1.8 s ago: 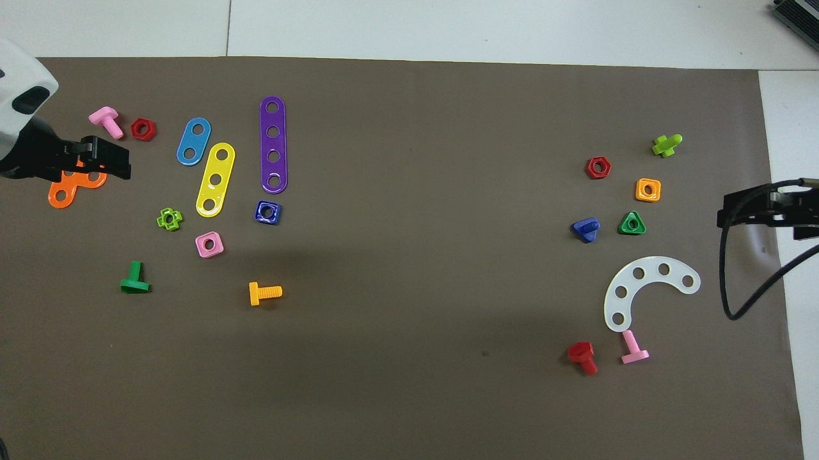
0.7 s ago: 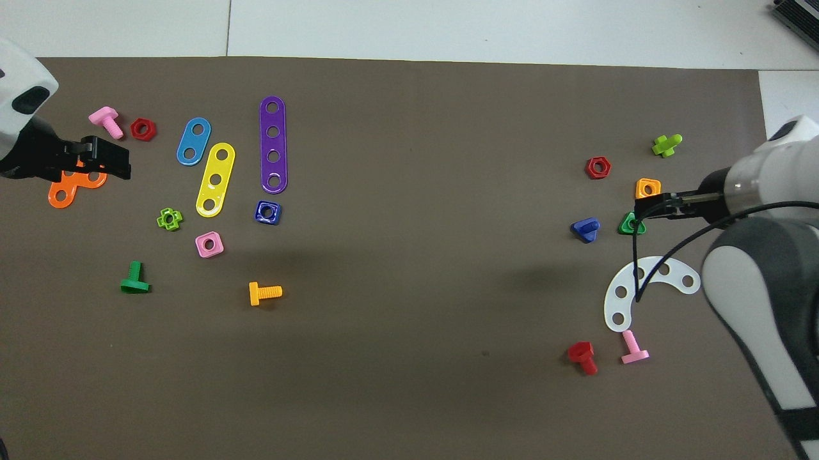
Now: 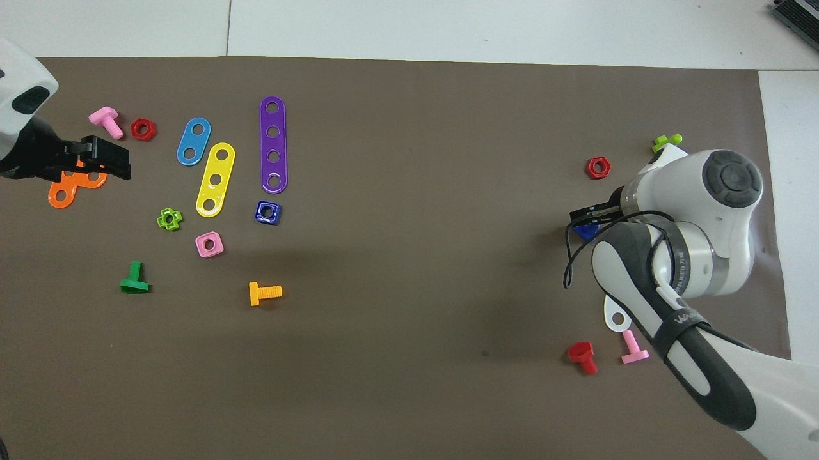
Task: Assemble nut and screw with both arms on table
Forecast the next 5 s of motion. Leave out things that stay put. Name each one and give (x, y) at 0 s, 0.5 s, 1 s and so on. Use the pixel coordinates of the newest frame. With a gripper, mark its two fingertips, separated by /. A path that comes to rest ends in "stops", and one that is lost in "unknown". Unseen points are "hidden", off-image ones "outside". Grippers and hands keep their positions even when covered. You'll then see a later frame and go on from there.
blue triangular-head screw: (585, 230) (585, 230) (586, 230) (572, 222) (496, 203) hidden hidden (401, 222) stops
robot's left gripper: (123, 170)/(57, 174) (123, 170)/(57, 174) (123, 170)/(57, 174) (123, 170)/(57, 173) (123, 172)/(56, 174) (175, 181)/(114, 181) (215, 169)/(164, 169) (280, 186)/(239, 181) (285, 204)/(252, 192) (283, 218)/(254, 207) (281, 218)/(256, 209)
robot's right gripper: (619, 213)/(578, 220) (600, 224)/(580, 229) (597, 225)/(581, 229) (592, 216)/(583, 218) (498, 197)/(488, 198) (411, 220)/(402, 220) (410, 220)/(395, 219) (457, 199)/(409, 191) (612, 167)/(556, 156) (758, 195)/(689, 186) (796, 216)/(722, 208)

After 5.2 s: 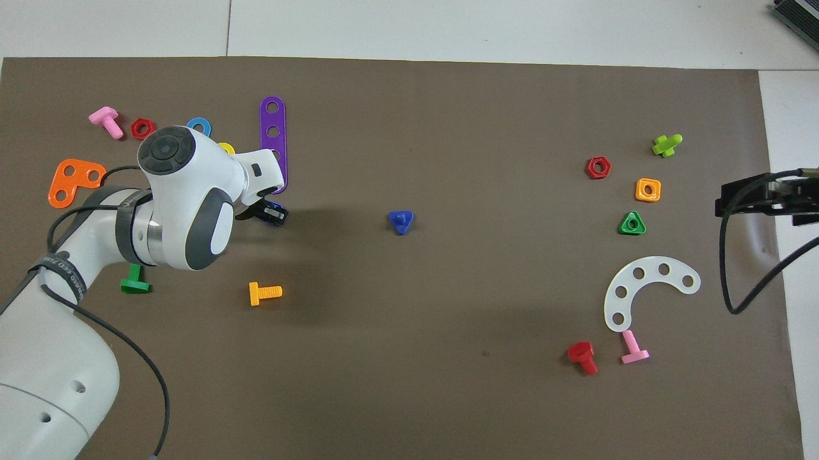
blue square nut: (270, 212) (275, 195) (311, 188) hidden hidden hidden hidden (402, 227) stops
robot's left gripper: (278, 217)/(259, 210) (282, 199)/(261, 193) (355, 195)/(332, 193) (406, 209)/(383, 207) (411, 216)/(389, 213) (414, 221)/(391, 219) (413, 225)/(390, 223) (414, 228)/(392, 226) (422, 223)/(378, 219) (319, 150)/(271, 156) (181, 130)/(126, 135)
robot's right gripper: (794, 217)/(721, 209) (792, 231)/(718, 223) (788, 231)/(714, 224) stops

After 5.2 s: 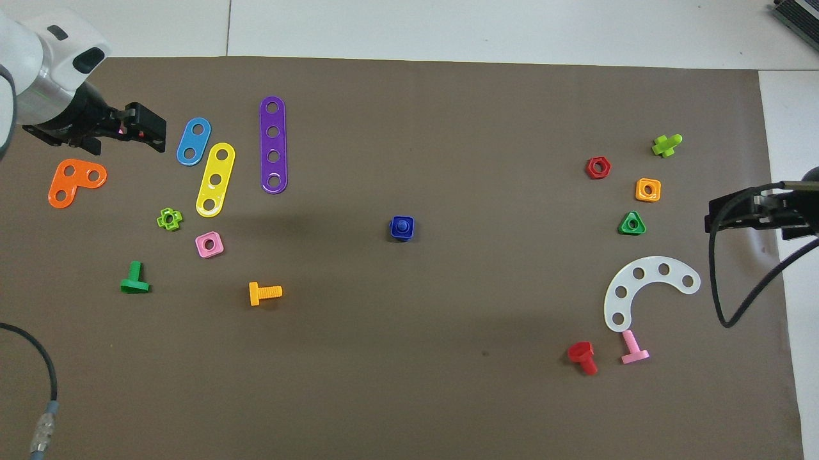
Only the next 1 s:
robot's left gripper: (157, 145)/(96, 148) (139, 163)/(71, 165) (128, 173)/(57, 175)

